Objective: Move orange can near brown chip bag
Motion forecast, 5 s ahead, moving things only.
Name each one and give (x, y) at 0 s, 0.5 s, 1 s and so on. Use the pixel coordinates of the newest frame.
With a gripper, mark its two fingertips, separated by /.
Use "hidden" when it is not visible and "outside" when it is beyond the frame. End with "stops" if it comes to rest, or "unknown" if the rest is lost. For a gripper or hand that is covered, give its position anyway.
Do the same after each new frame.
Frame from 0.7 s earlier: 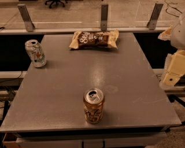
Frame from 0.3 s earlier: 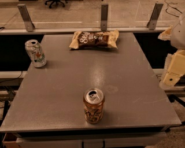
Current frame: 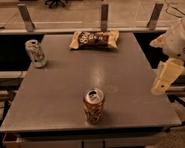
orange can: (94, 106) (94, 106) (94, 106) (94, 106) (94, 106) (92, 104) (96, 95) (102, 84) (106, 74) (114, 64) (121, 56)
robot gripper: (155, 92)/(150, 44) (135, 105)/(128, 60) (121, 113)/(112, 68) (109, 120)/(98, 72) (98, 126)/(89, 79) (88, 125)/(82, 88) (89, 110)/(87, 85) (94, 95)/(94, 75) (99, 85)/(99, 65) (106, 74)/(107, 55) (112, 63)/(115, 47)

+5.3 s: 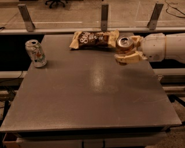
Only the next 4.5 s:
orange can: (124, 50) (122, 46) (122, 46) (122, 47) stops
robot gripper: (115, 57)/(119, 42) (113, 50)/(117, 38) (114, 50)/(117, 38) (114, 50)/(118, 40) (114, 51)/(118, 40) (115, 53)/(120, 39) (118, 57)/(126, 36) (124, 60)/(135, 33) (134, 61)/(147, 29) (138, 58)/(151, 19)

